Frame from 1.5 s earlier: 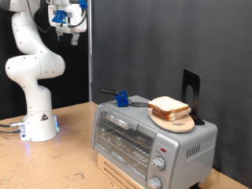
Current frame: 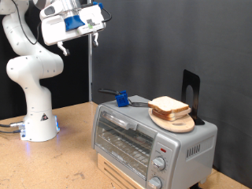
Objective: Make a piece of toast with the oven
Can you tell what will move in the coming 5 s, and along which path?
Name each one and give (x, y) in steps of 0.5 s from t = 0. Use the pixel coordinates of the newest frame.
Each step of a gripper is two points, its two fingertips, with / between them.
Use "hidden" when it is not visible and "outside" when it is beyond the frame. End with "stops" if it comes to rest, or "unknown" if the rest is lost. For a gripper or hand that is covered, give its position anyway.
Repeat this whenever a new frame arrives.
glass oven door with handle: (123, 143) (123, 143) (123, 143) (123, 143) (123, 143) (123, 143) (123, 143) (123, 143) (123, 143) (119, 147) (111, 154)
gripper: (69, 54)/(93, 47) (73, 58)/(93, 49) (78, 67)/(97, 56) (78, 74)/(96, 60) (83, 88)/(103, 73) (84, 91)/(103, 76) (82, 110)/(103, 97) (86, 119)/(107, 106) (90, 124)/(109, 112) (80, 128)/(101, 117) (62, 142)/(86, 133)

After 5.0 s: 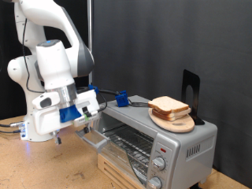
glass oven door with handle: (111, 154) (109, 156) (108, 158) (107, 160) (106, 163) (106, 163) (105, 164) (104, 167) (99, 174) (97, 177) (97, 177)
gripper: (62, 142)/(86, 133) (55, 154)/(80, 145) (55, 157)/(80, 146) (56, 154)/(80, 141) (50, 159)/(76, 150) (49, 162)/(75, 152) (51, 159)/(76, 147) (46, 161)/(71, 151) (37, 170)/(64, 162) (38, 176)/(64, 167) (41, 168)/(65, 156)

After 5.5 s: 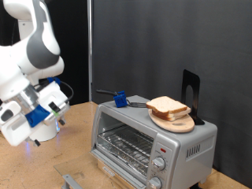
gripper: (40, 145)/(62, 127) (37, 123)/(58, 103) (59, 104)/(75, 81) (75, 81)/(87, 65) (87, 75)/(95, 61) (101, 60)/(103, 53) (100, 56)/(102, 50) (102, 55)/(105, 49) (104, 56)/(107, 53) (102, 61)/(107, 58) (105, 62)/(110, 57)

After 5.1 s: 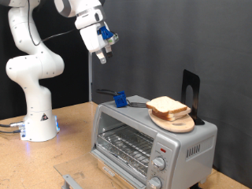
gripper: (105, 62)/(110, 57) (109, 74)/(114, 70) (112, 85)/(115, 81) (116, 92)/(119, 86) (119, 99)/(122, 93) (120, 104)/(122, 98) (122, 105)/(124, 99) (124, 103)/(126, 97) (126, 100)/(127, 93) (126, 99)/(128, 93) (124, 99)/(126, 93)

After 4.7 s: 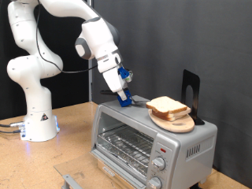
spatula with blue grip block: (128, 98) (128, 98) (128, 98) (128, 98) (128, 98) (128, 97) (127, 96) (126, 93) (124, 82) (121, 79) (109, 80)
gripper: (125, 99)/(127, 92) (124, 99)/(126, 93) (125, 100)/(127, 93) (124, 101)/(126, 95) (125, 101)/(127, 95) (126, 100)/(127, 96) (124, 99)/(125, 95) (122, 97)/(124, 92) (118, 85)/(121, 80) (117, 83)/(122, 77) (99, 83)/(105, 77)

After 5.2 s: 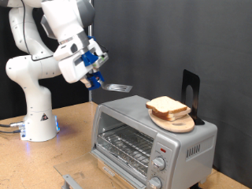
spatula with blue grip block: (101, 82) (86, 89) (85, 94) (96, 96) (109, 100) (116, 103) (118, 102) (118, 99) (117, 97) (120, 95) (125, 93)
slice of white bread: (166, 105) (166, 105) (166, 105) (166, 105) (166, 105) (166, 105) (167, 105) (167, 105) (168, 105) (170, 104) (173, 104)
gripper: (91, 86)/(97, 79) (76, 94)/(83, 88) (75, 98)/(82, 92) (86, 100)/(93, 94) (100, 104)/(106, 98) (108, 108)/(114, 102) (109, 106)/(114, 100) (107, 104)/(112, 97) (108, 101)/(114, 94) (111, 100)/(117, 94) (116, 97)/(121, 91)

